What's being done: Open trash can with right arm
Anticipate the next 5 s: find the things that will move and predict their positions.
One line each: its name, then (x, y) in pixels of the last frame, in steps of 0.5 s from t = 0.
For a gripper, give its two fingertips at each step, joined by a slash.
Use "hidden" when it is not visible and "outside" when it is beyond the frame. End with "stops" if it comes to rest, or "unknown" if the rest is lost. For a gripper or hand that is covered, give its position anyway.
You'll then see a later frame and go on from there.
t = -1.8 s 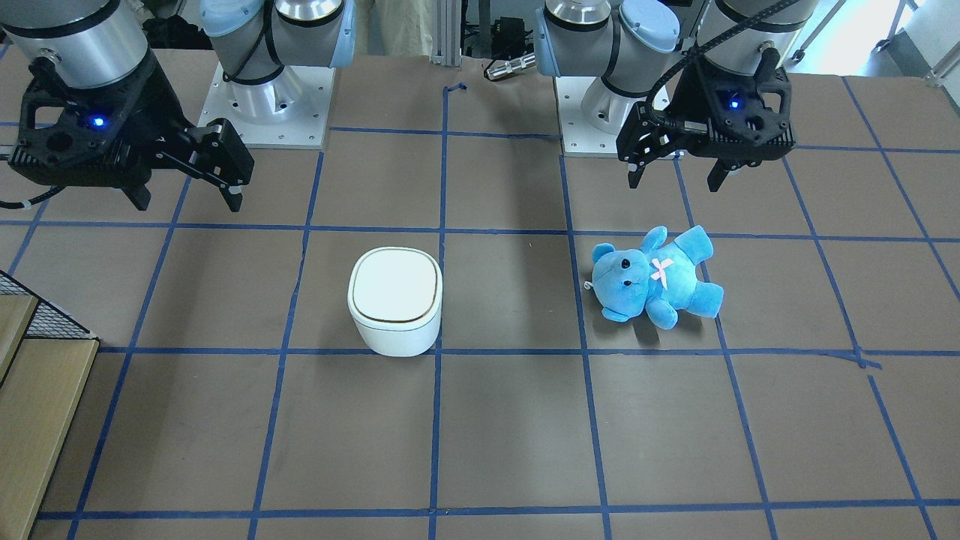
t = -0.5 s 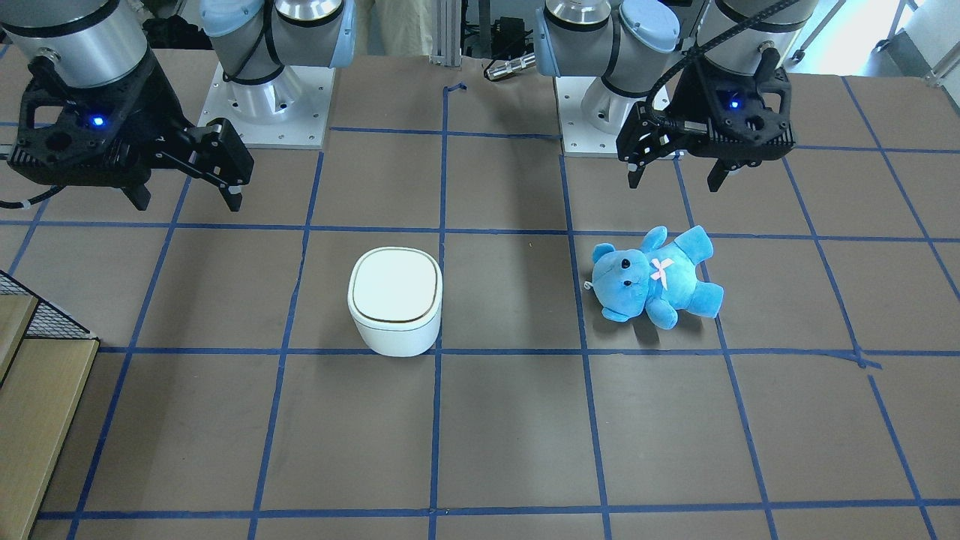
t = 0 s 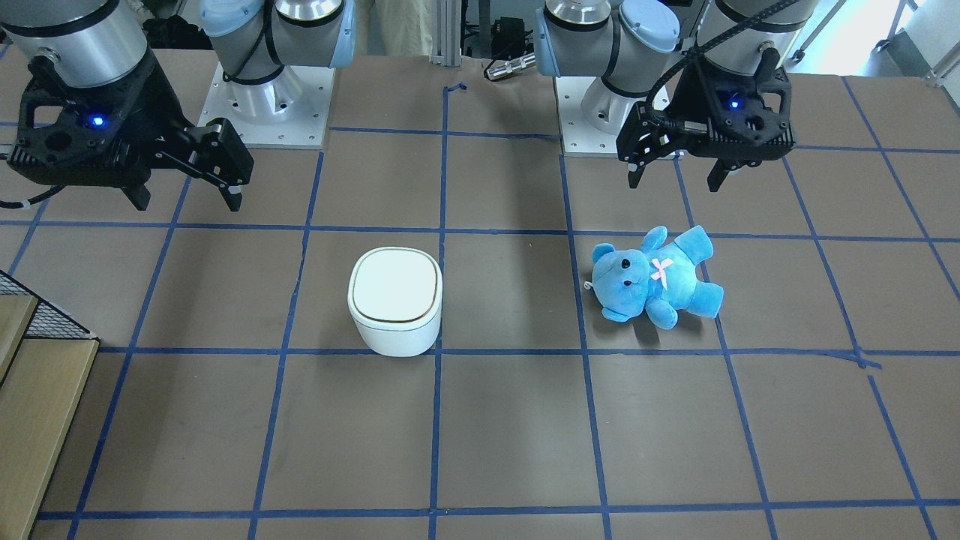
robot's right gripper: (234, 206)/(149, 203) (240, 205)/(155, 203) (304, 198)/(267, 197) (357, 206)/(357, 206) (372, 250)/(371, 250) (371, 265)/(370, 265) (361, 284)/(361, 284) (381, 276)/(381, 276) stops

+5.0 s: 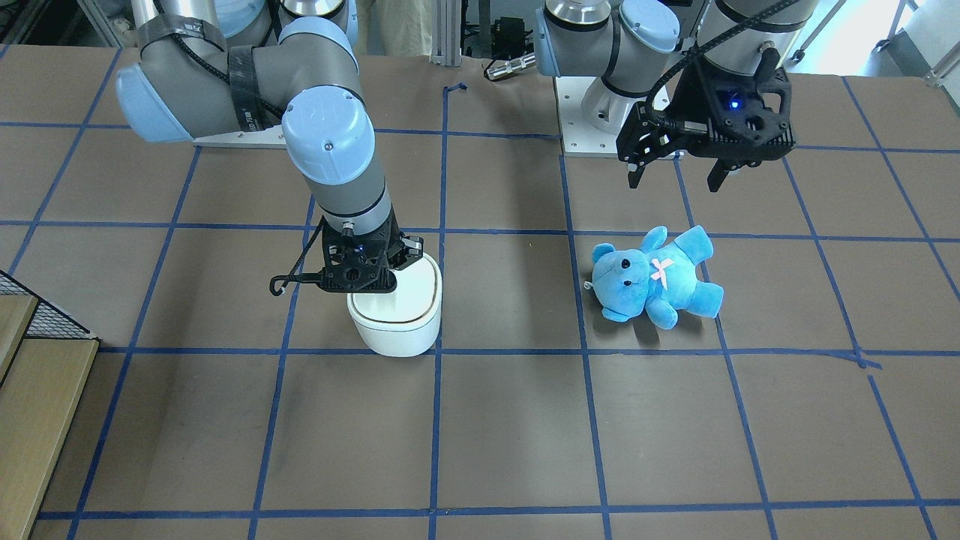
robot's right gripper: (384, 275)/(384, 275) (380, 259)/(380, 259) (359, 213)/(359, 213) (286, 245)/(261, 246) (238, 260)/(166, 270) (247, 249)/(164, 261) (265, 235)/(185, 240) (263, 238)/(184, 241) (255, 240)/(175, 242) (254, 238)/(175, 238) (260, 231)/(182, 231)

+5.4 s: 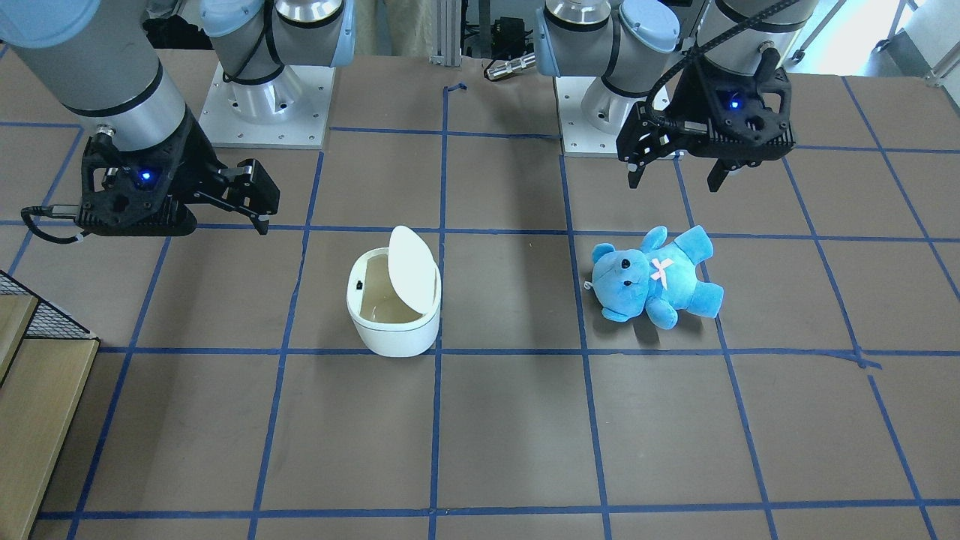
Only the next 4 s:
robot's right gripper: (262, 229)/(184, 228) (260, 228)/(182, 228) (252, 222)/(172, 221) (249, 214)/(168, 211) (249, 212)/(169, 209) (252, 211)/(171, 209) (258, 212)/(179, 211) stops

